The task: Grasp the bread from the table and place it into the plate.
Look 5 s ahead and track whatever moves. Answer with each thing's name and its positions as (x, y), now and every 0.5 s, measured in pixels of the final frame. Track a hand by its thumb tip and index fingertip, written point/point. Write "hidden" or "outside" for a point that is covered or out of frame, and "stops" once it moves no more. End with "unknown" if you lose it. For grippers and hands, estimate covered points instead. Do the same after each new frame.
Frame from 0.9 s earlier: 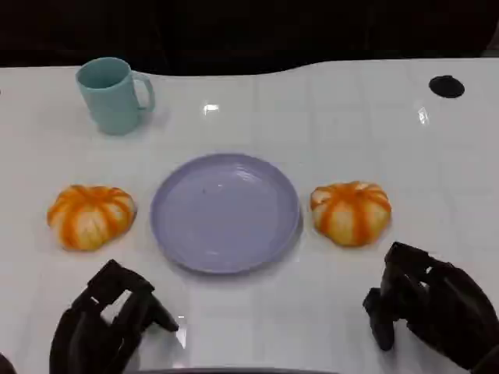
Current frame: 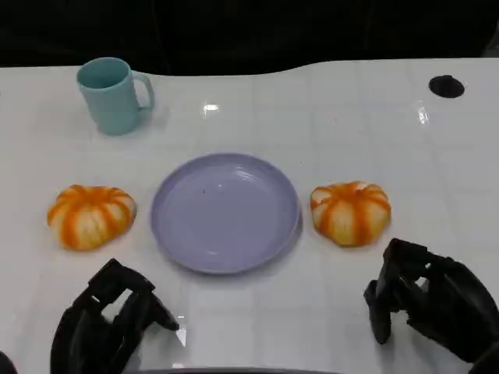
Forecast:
orange striped bread roll: (351, 213) (351, 213) (351, 213) (351, 213) (351, 213) (351, 213) (355, 204) (359, 194) (302, 151) (233, 160) (220, 186)
right robot hand: (382, 341)/(384, 301) (389, 298)/(365, 232) (390, 281)/(351, 198) (378, 270)/(334, 189) (363, 257)/(320, 184) (354, 255)/(317, 192) (349, 243)/(324, 191) (343, 229)/(332, 186) (287, 192)/(279, 145) (224, 201)/(207, 157) (214, 220)/(193, 177)

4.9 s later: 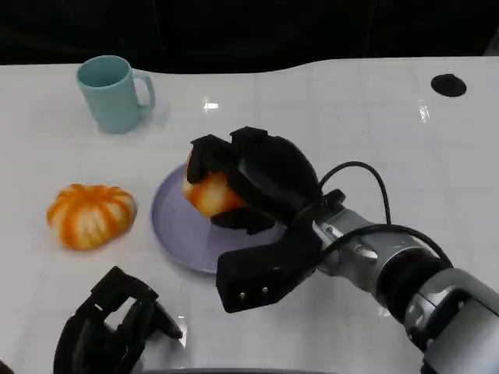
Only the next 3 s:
orange striped bread roll: (221, 182) (219, 198) (217, 215) (214, 231) stops
right robot hand: (211, 220)/(191, 180) (224, 219)/(201, 167) (236, 219)/(212, 155) (248, 219)/(222, 142) (297, 259)/(286, 197) (345, 299)/(351, 253) (374, 323)/(389, 286)

